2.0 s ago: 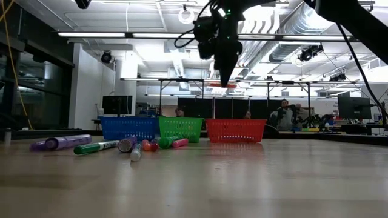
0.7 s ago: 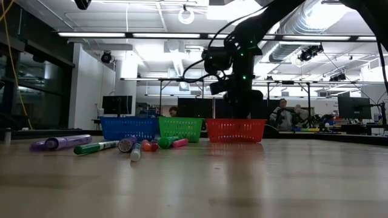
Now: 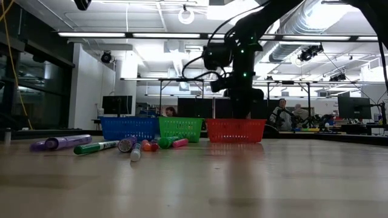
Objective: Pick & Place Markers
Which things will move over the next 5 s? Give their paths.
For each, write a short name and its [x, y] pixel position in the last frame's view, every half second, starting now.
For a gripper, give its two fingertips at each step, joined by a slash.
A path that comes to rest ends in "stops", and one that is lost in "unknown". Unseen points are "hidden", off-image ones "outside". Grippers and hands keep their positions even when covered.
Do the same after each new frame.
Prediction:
thick purple marker: [69, 142] [69, 142] [69, 142] [69, 142] [69, 142] [69, 142] [69, 142] [69, 142] [81, 142] [91, 142] [92, 142]
robot's left gripper: outside outside [141, 27]/[143, 14] [139, 67]/[147, 57] [111, 89]/[124, 81] [81, 110]/[99, 105] [57, 119]/[78, 119] [49, 130]/[71, 132] [50, 139]/[73, 141] [38, 140]/[64, 142] [35, 147]/[62, 148]
robot's right gripper: [239, 126]/[237, 125] [242, 86]/[242, 86] [268, 56]/[273, 58] [278, 52]/[282, 53] [296, 52]/[294, 49] [295, 38]/[293, 39] [295, 36]/[292, 38] stops

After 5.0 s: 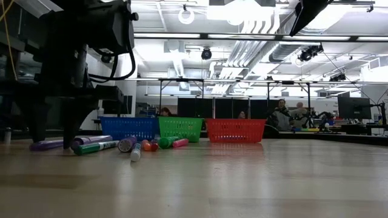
slim purple highlighter: [51, 145] [52, 145] [57, 145] [81, 133] [116, 113] [191, 59] [227, 21] [234, 14] [234, 14] [236, 15] [237, 16]
thick purple marker: [92, 142] [92, 142] [92, 142] [97, 142] [103, 142] [109, 142] stops
green and white marker: [98, 147] [98, 147] [98, 147] [101, 147] [105, 147] [112, 147] stops
robot's left gripper: [35, 147]/[62, 148] [34, 154]/[53, 155] [39, 158]/[44, 158] [58, 145]/[62, 146] [113, 116]/[116, 116] [192, 60]/[194, 58] [233, 16]/[235, 13] [235, 13]/[236, 11] [235, 12]/[237, 10] [237, 10]/[238, 8] [235, 12]/[241, 4]
robot's right gripper: [294, 33]/[291, 37] [294, 33]/[291, 37] [296, 34]/[293, 38] [297, 34]/[294, 38] [289, 33]/[285, 42] [261, 32]/[255, 49] outside/[241, 18] outside/[232, 11] outside/[226, 11] outside outside/[231, 0]

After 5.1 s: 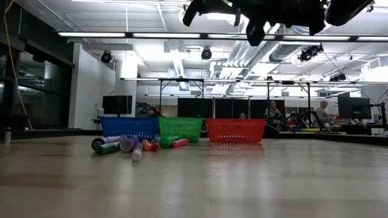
slim purple highlighter: [238, 16] [241, 45] [246, 78] [239, 106] [235, 131] [235, 134] [235, 138] stops
robot's left gripper: [235, 12]/[240, 5] [228, 24]/[234, 17] [211, 25]/[216, 19] [190, 26]/[194, 22] [178, 26]/[181, 23] [178, 29]/[180, 27] [178, 29]/[181, 26] [181, 47]/[184, 44] [169, 67]/[173, 64] [149, 72]/[153, 69] [136, 63]/[139, 58]
robot's right gripper: [232, 3]/[231, 5] [233, 34]/[233, 35] [236, 75]/[235, 75] [226, 102]/[226, 102] [231, 125]/[230, 125] [230, 126]/[229, 126] [230, 112]/[229, 112] [229, 65]/[228, 66] [239, 63]/[237, 65] [223, 61]/[221, 63] [211, 77]/[207, 76]

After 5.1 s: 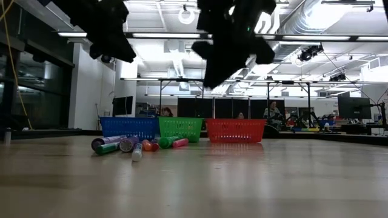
pink highlighter: [180, 143] [180, 143] [180, 143] [180, 143] [179, 143] [172, 143] [167, 144] stops
green highlighter: [170, 141] [170, 141] [170, 141] [170, 141] [169, 141] [163, 141] [159, 141] stops
robot's left gripper: [133, 61]/[136, 57] [128, 52]/[129, 47] [125, 52]/[126, 47] [125, 52]/[126, 46] [125, 51]/[126, 46] [125, 51]/[125, 46] [123, 53]/[123, 48] [124, 53]/[124, 47] [123, 53]/[124, 47] [117, 48]/[117, 42] [100, 22]/[101, 16]
robot's right gripper: [210, 87]/[205, 87] [194, 122]/[188, 120] [186, 138]/[180, 135] [185, 137]/[176, 133] [196, 142]/[181, 136] [194, 147]/[179, 141] [190, 139]/[180, 133] [186, 93]/[189, 95] [159, 85]/[167, 92] [146, 80]/[155, 85] [150, 97]/[162, 102]

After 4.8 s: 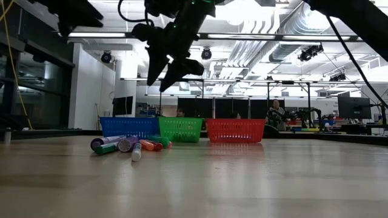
pink highlighter: [167, 144] [167, 144] [167, 144] [168, 143] [175, 143] [177, 143] [178, 143] [178, 143] [180, 143] [181, 143] [177, 112]
robot's left gripper: [105, 29]/[105, 22] [100, 24]/[100, 18] [98, 26]/[98, 20] [95, 28]/[93, 22] [94, 29]/[91, 23] [93, 28]/[91, 22] [93, 27]/[90, 21] [92, 27]/[90, 20] [91, 27]/[88, 20] stops
robot's right gripper: [149, 84]/[160, 89] [161, 124]/[174, 126] [163, 129]/[178, 131] [162, 142]/[177, 143] [171, 146]/[188, 145] [174, 145]/[189, 144] [177, 145]/[187, 145] [177, 158]/[187, 157] [181, 159]/[183, 158] [177, 147]/[179, 147] [173, 116]/[175, 117]

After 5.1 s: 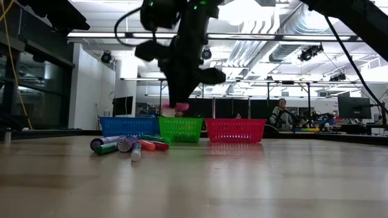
pink highlighter: [176, 106] [210, 86] [226, 89] [226, 101] [230, 122] [232, 131] [233, 137] stops
robot's left gripper: [90, 28]/[86, 22] [90, 28]/[86, 22] [90, 28]/[88, 21] [91, 30]/[91, 22] [97, 22]/[96, 14] [97, 21]/[97, 12] [97, 21]/[97, 12] [102, 24]/[102, 16] [124, 41]/[126, 35] [130, 82]/[136, 77] [126, 107]/[136, 102]
robot's right gripper: [174, 107]/[176, 107] [223, 84]/[224, 85] [234, 91]/[234, 91] [223, 94]/[223, 94] [229, 118]/[229, 118] [238, 136]/[237, 136] [239, 126]/[237, 125] [235, 94]/[236, 96] [246, 90]/[251, 88] [238, 79]/[244, 80] [222, 62]/[225, 66]

